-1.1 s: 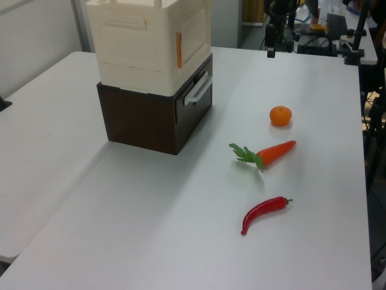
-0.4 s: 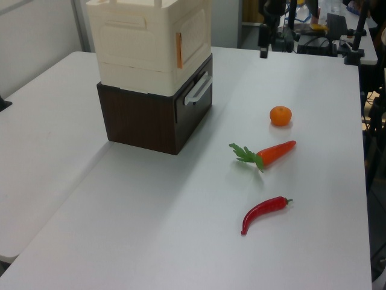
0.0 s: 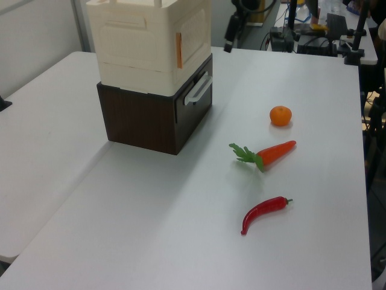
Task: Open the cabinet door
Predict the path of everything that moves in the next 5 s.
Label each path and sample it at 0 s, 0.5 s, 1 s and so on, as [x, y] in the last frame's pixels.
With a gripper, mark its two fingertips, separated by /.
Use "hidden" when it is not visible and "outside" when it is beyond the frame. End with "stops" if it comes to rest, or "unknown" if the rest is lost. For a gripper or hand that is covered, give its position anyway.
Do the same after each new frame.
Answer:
cream cabinet door: [192, 37] [192, 37] [192, 37] [192, 37] [193, 38] [199, 38] [202, 38] [204, 38] [213, 37] [237, 34] [246, 28]
gripper: [237, 40]/[228, 52] [202, 40]/[191, 51] [187, 45]/[179, 56] [182, 48]/[180, 51] [184, 49]/[182, 51] [200, 46]/[197, 50] [218, 20]/[207, 33] outside/[190, 9] [199, 19]/[187, 30] [233, 17]/[226, 31] [248, 42]/[243, 57]

